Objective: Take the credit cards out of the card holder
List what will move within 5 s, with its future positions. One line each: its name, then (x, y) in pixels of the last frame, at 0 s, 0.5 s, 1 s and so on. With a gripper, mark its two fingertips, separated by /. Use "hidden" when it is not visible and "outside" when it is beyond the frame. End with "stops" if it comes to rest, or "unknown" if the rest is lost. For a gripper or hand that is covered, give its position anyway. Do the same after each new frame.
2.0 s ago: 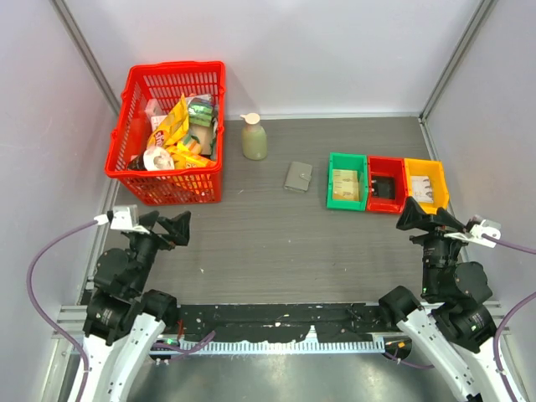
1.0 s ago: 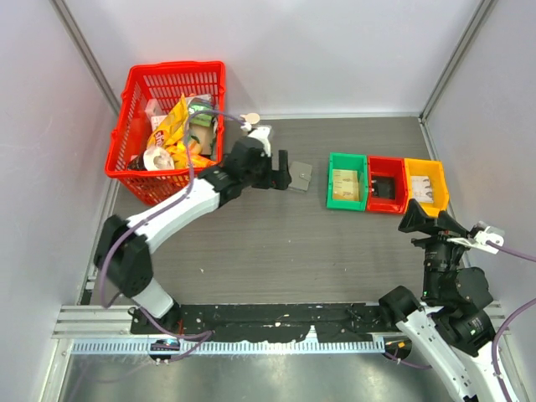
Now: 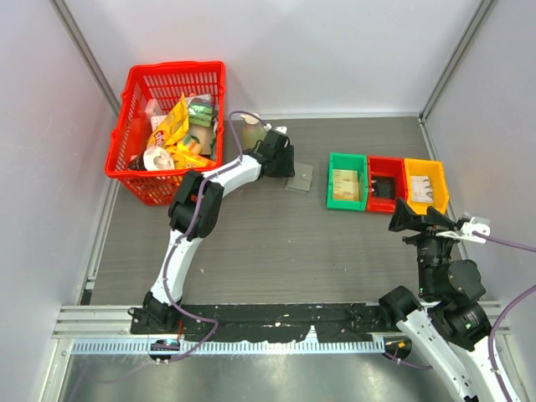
grey card holder: (300, 178) (304, 181) (294, 207) (281, 248) (279, 261) (281, 263) (283, 264) (285, 265) (283, 264) (281, 264) (279, 261)
robot's left gripper: (284, 174)/(295, 174) (296, 181)/(297, 181) (284, 208)/(284, 208) (268, 250)/(268, 250) (260, 259)/(270, 256) (269, 261)/(274, 259) (275, 263)/(275, 263) (274, 262)/(274, 262) (269, 260)/(269, 260) stops
robot's right gripper: (399, 197)/(428, 205) (395, 198)/(424, 204) (373, 196)/(401, 199) (322, 224)/(343, 221) (290, 252)/(311, 246) (277, 258)/(292, 252) (283, 262)/(294, 258) (288, 257)/(288, 257) (294, 258)/(300, 256) (279, 261)/(291, 256) (285, 255)/(286, 255)

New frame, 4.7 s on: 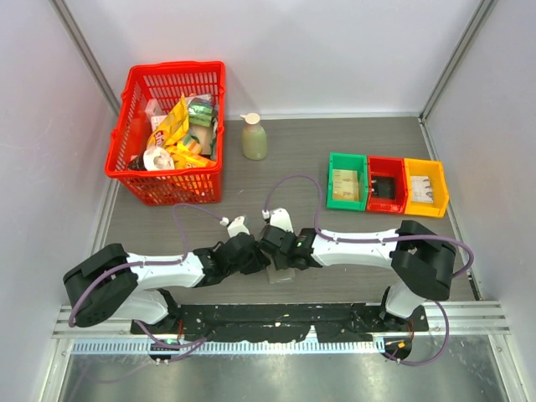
grey card holder: (281, 264) (277, 259) (274, 254) (271, 251) (271, 251) (271, 253) (274, 253) stops
robot's left gripper: (267, 260)/(267, 260) (265, 258)/(265, 258) (260, 248)/(263, 247) (248, 239)/(267, 238) (244, 244)/(264, 246) (241, 247)/(264, 252) (254, 247)/(282, 259) (257, 250)/(284, 262) (258, 252)/(284, 262) (260, 248)/(283, 257) (262, 243)/(271, 246)
robot's right gripper: (280, 260)/(288, 257) (301, 252)/(301, 252) (300, 243)/(326, 240) (293, 228)/(319, 224) (280, 240)/(303, 236) (275, 244)/(295, 240) (296, 248)/(304, 247) (297, 252)/(302, 252) (294, 254)/(294, 254) stops

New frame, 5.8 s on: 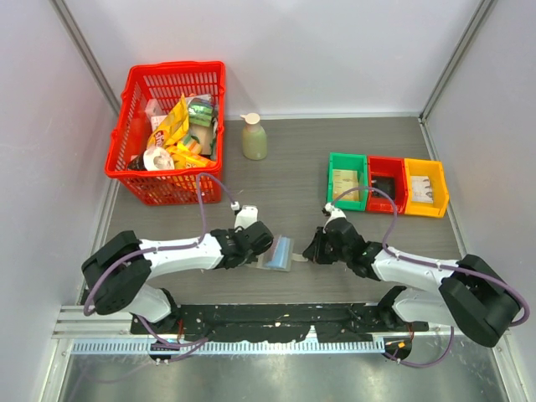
robot's left gripper: (247, 253)/(247, 253) (253, 255)/(253, 255) (258, 255)/(258, 255) (260, 255)/(260, 255) (262, 256)/(262, 256) (250, 253)/(258, 251) (262, 248)/(267, 247) (263, 254)/(263, 254) (265, 253)/(265, 253) stops
robot's right gripper: (305, 254)/(306, 254) (291, 228)/(298, 227) (299, 253)/(301, 253) (293, 252)/(296, 252) (281, 247)/(284, 247) (276, 250)/(283, 249) (281, 254)/(287, 254) (282, 252)/(287, 253) (283, 255)/(284, 255) (289, 253)/(289, 253) (291, 256)/(292, 256)

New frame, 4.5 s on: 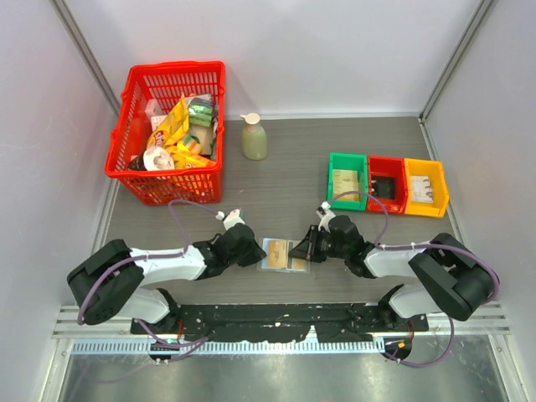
gold credit card: (277, 254) (276, 255) (276, 255) (276, 255) (277, 255) (279, 255) (284, 253) (291, 249) (305, 232) (320, 214) (323, 225)
robot's left gripper: (264, 253)/(264, 253) (267, 247)/(270, 247) (267, 254)/(267, 254) (267, 254)/(267, 254) (267, 254)/(267, 254) (266, 254)/(266, 254) (266, 254)/(266, 254) (266, 253)/(266, 253) (262, 244)/(268, 243) (273, 192)/(296, 207) (301, 206)/(306, 232)
robot's right gripper: (290, 254)/(290, 254) (288, 254)/(292, 255) (280, 250)/(288, 252) (277, 250)/(282, 252) (281, 254)/(281, 254) (286, 254)/(286, 254) (282, 252)/(284, 253) (291, 251)/(291, 251) (307, 230)/(307, 230) (324, 213)/(324, 213) (325, 223)/(325, 223)

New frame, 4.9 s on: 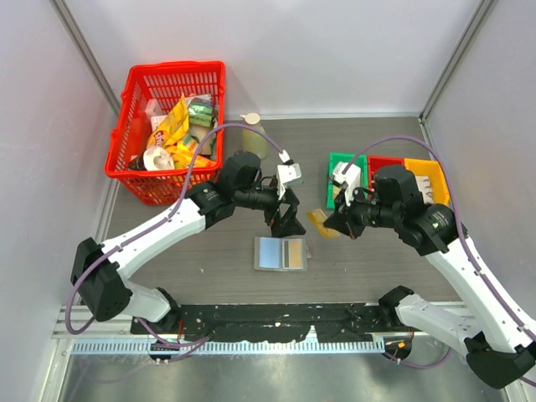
gold credit card: (323, 224) (320, 236) (319, 231) (321, 208) (334, 193) (341, 187) (344, 184) (340, 183) stops
robot's left gripper: (300, 205)/(306, 231) (316, 215)/(314, 227) (314, 230)/(314, 230) (320, 199)/(320, 199) (331, 185)/(331, 185) (342, 180)/(342, 180) (341, 184)/(350, 183) (316, 167)/(337, 166) (267, 216)/(282, 216) (262, 248)/(267, 248) (265, 255)/(266, 255)
robot's right gripper: (325, 222)/(325, 222) (322, 235)/(322, 235) (320, 234)/(320, 234) (332, 215)/(352, 205) (345, 206)/(369, 203) (342, 208)/(365, 207) (341, 209)/(364, 207) (338, 211)/(359, 208) (303, 230)/(319, 227) (282, 244)/(297, 242) (285, 245)/(301, 244)

